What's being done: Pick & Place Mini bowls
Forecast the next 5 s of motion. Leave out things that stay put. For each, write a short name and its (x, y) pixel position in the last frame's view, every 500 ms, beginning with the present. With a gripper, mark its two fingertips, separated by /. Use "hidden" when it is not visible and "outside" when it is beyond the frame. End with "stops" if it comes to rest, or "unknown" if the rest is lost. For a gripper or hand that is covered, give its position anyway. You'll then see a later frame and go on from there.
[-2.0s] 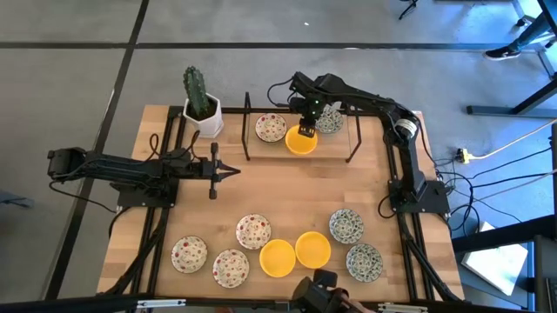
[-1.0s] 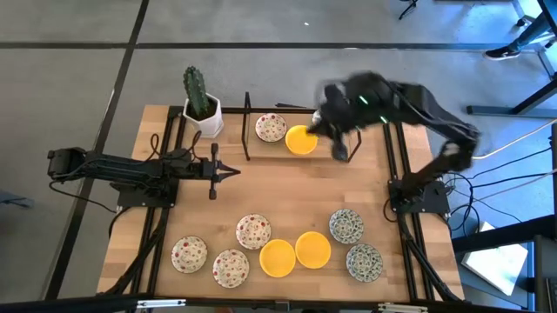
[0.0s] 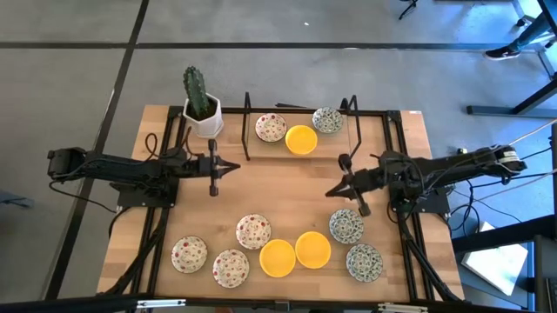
blue patterned bowl: (346, 226) (346, 226) (346, 226) (346, 226) (346, 226) (346, 226) (346, 226) (346, 226) (346, 227) (335, 213) (336, 204)
robot's left gripper: (241, 166)/(241, 166) (240, 163)/(240, 163) (238, 154)/(238, 154) stops
robot's right gripper: (326, 192)/(326, 192) (323, 179)/(323, 178) (323, 168)/(323, 168) (320, 167)/(320, 166) (341, 189)/(343, 186) (342, 209)/(343, 194) (340, 217)/(339, 202) (339, 222)/(338, 208) (338, 216)/(338, 215) (324, 195)/(324, 194) (340, 190)/(340, 189)

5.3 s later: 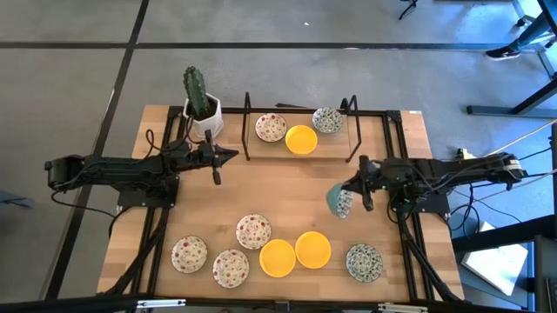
blue patterned bowl: (339, 200) (327, 148) (322, 106) (328, 111) (328, 114) (328, 116) stops
robot's right gripper: (341, 186)/(341, 185) (325, 130)/(326, 130) (334, 87)/(334, 86) (330, 99)/(330, 99) (330, 102)/(330, 102) (330, 105)/(330, 105) stops

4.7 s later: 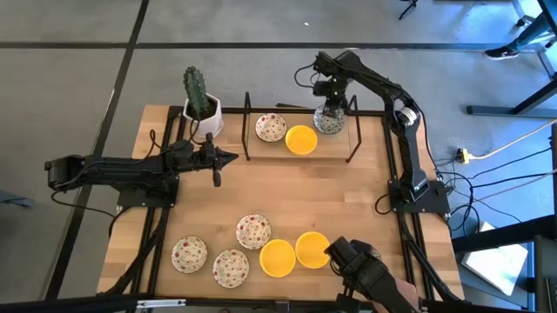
robot's left gripper: (239, 156)/(239, 156) (239, 156)/(239, 156) (239, 156)/(239, 156) (238, 158)/(238, 158) (238, 163)/(238, 163) (240, 156)/(240, 157) (239, 160)/(239, 160) (238, 177)/(238, 178) (206, 228)/(206, 228) (198, 234)/(198, 234) (199, 229)/(200, 239)
robot's right gripper: (333, 107)/(333, 106) (333, 110)/(334, 104) (329, 101)/(332, 93) (282, 99)/(282, 99) (317, 149)/(317, 149) (336, 158)/(336, 158) (338, 172)/(338, 172) (338, 175)/(338, 175) stops

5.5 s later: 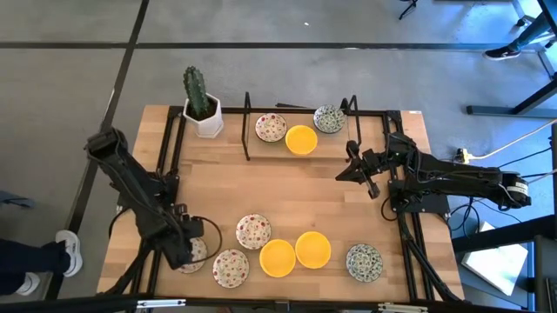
red floral bowl with green outside: (189, 254) (189, 254) (190, 254) (192, 248) (205, 221) (221, 185) (244, 166) (255, 134) (265, 120) (273, 102) (273, 99)
robot's left gripper: (190, 229)/(191, 243) (188, 230)/(189, 244) (188, 231)/(189, 243) (187, 236)/(188, 237) (201, 202)/(201, 203) (211, 170)/(211, 170) (240, 154)/(240, 155) (242, 120)/(242, 120) (256, 103)/(256, 104) (260, 82)/(260, 83) (271, 80)/(271, 81)
robot's right gripper: (337, 177)/(337, 177) (338, 180)/(337, 179) (338, 185)/(337, 184) (337, 187)/(337, 186) (336, 186)/(336, 186) (333, 177)/(333, 176) (333, 152)/(333, 152) (348, 156)/(348, 155) (355, 171)/(354, 170) (352, 165)/(352, 164) (351, 166)/(351, 166)

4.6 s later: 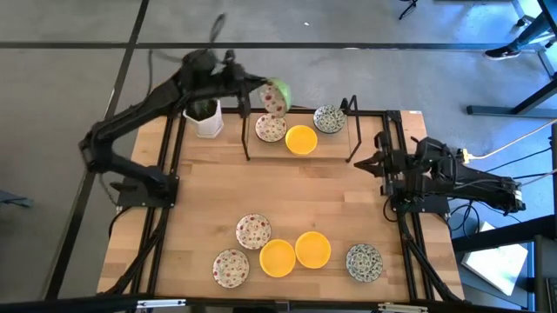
red floral bowl with green outside: (275, 97) (272, 100) (272, 115) (271, 123) (271, 127) stops
robot's left gripper: (265, 78)/(265, 79) (270, 86)/(270, 86) (271, 101)/(271, 101) (271, 111)/(271, 111) (269, 114)/(269, 114) (269, 116)/(269, 116) (269, 115)/(269, 116) (270, 112)/(270, 118) (276, 111)/(276, 116) (275, 113)/(275, 113) (272, 112)/(272, 112)

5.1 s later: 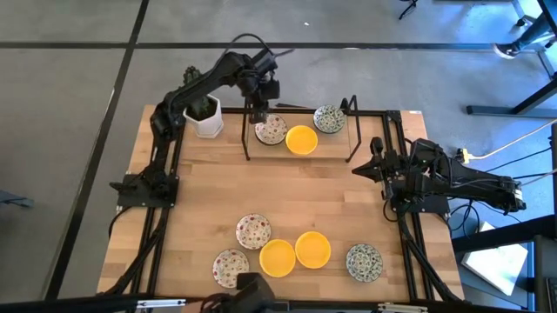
robot's left gripper: (268, 113)/(268, 113) (260, 115)/(260, 115) (262, 118)/(262, 118) (261, 117)/(261, 117) (260, 119)/(260, 119) (248, 124)/(248, 124) (239, 137)/(239, 137) (232, 143)/(232, 143) (233, 149)/(233, 149) (233, 142)/(233, 142) (241, 151)/(241, 151)
robot's right gripper: (350, 173)/(350, 172) (350, 173)/(350, 172) (350, 172)/(350, 171) (350, 172)/(350, 171) (350, 171)/(350, 171) (350, 171)/(350, 170) (351, 171)/(351, 170) (345, 171)/(345, 170) (339, 177)/(339, 177) (342, 177)/(342, 177) (344, 193)/(344, 192)

